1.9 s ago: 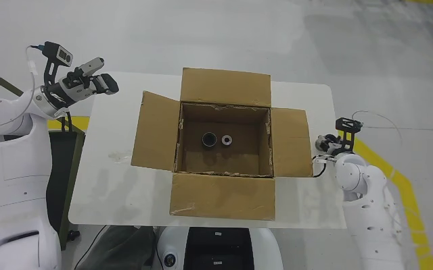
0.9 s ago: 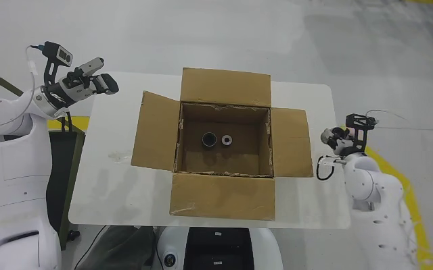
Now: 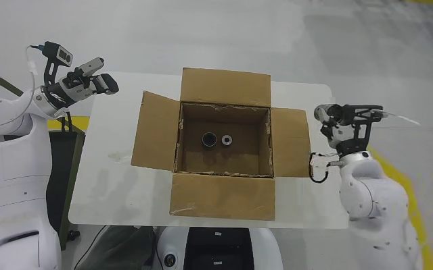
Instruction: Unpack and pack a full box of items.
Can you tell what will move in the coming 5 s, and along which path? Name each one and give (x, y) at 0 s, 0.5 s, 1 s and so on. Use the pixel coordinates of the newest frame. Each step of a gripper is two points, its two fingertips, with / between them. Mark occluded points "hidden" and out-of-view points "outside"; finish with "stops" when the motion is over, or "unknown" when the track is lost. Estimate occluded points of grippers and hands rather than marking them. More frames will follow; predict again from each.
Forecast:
dark metal cylindrical sleeve: (323, 113) (283, 115) (256, 126) (248, 132) (248, 136) (247, 139) (247, 140) (248, 140) hidden hidden (248, 140)
robot's right gripper: (319, 108)/(340, 107) (276, 113)/(296, 107) (243, 127)/(260, 117) (235, 133)/(250, 124) (234, 133)/(249, 126) (236, 135)/(250, 129) (236, 137)/(251, 131) (229, 140)/(255, 128) (221, 140)/(249, 125) (224, 141)/(254, 123) (255, 135)/(282, 119)

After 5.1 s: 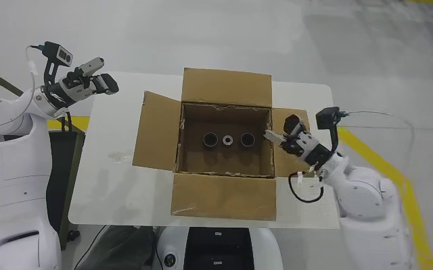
brown cardboard box: (225, 142) (225, 142) (225, 142) (225, 142) (226, 142) (221, 142) (215, 142) stops
robot's right gripper: (264, 134)/(288, 119) (304, 129)/(320, 125) (315, 134)/(328, 136) (302, 139)/(311, 141) (304, 140)/(310, 137) (294, 148)/(297, 132) (253, 154)/(263, 132) (228, 162)/(244, 140) (222, 163)/(241, 142) (249, 148)/(265, 129) (300, 136)/(311, 127)

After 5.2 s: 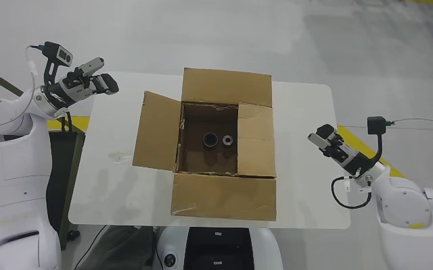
brown cardboard box: (214, 142) (214, 142) (214, 142) (214, 142) (217, 143) (220, 143) (222, 144) (224, 144) stops
robot's left gripper: (119, 80)/(99, 60) (119, 80)/(99, 60) (119, 80)/(100, 60) (146, 97)/(144, 86) (165, 103)/(164, 92) (175, 99)/(169, 86) (198, 107)/(198, 96) (203, 117)/(210, 109) (201, 115)/(214, 111) (194, 99)/(205, 93) (172, 71)/(182, 55)

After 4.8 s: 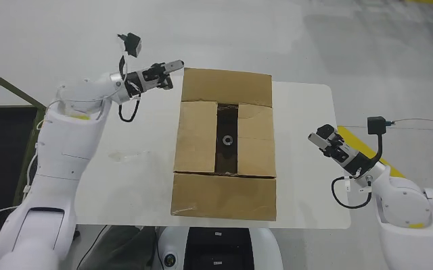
brown cardboard box: (225, 144) (225, 144) (225, 144) (225, 144) (225, 144) (225, 148) (225, 153) (225, 157) (225, 160) stops
robot's left gripper: (175, 78)/(182, 63) (178, 69)/(194, 55) (182, 73)/(199, 58) (176, 75)/(194, 59) (185, 78)/(199, 62) (191, 81)/(192, 55) (190, 85)/(179, 56) (195, 99)/(185, 75) (195, 114)/(189, 92) (193, 119)/(191, 98) (193, 119)/(191, 98)

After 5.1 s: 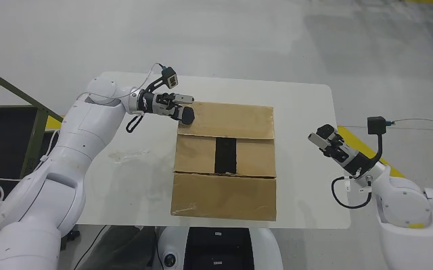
brown cardboard box: (225, 161) (225, 161) (225, 161) (225, 161) (225, 161) (225, 161) (225, 161) (225, 158) (226, 143) stops
robot's right gripper: (309, 137)/(319, 129) (309, 136)/(319, 129) (301, 162)/(304, 156) (288, 185)/(291, 180) (288, 185)/(291, 180) (284, 189)/(287, 183) (267, 195)/(271, 194) (260, 204)/(262, 199) (271, 192)/(266, 180) (265, 165)/(269, 158) (270, 137)/(269, 142)

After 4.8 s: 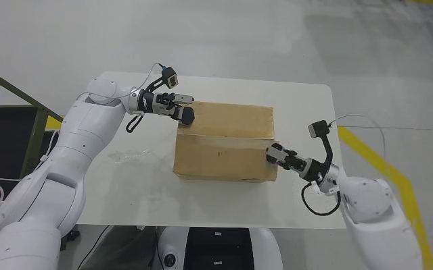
robot's left gripper: (193, 119)/(191, 98) (193, 119)/(191, 98) (193, 119)/(191, 98) (193, 119)/(191, 98) (193, 119)/(191, 98) (177, 98)/(162, 75) (168, 110)/(152, 87) (154, 107)/(137, 92) (155, 110)/(140, 96) (153, 122)/(130, 108) (148, 134)/(124, 120)
robot's right gripper: (267, 150)/(268, 150) (271, 129)/(269, 138) (276, 124)/(270, 139) stops

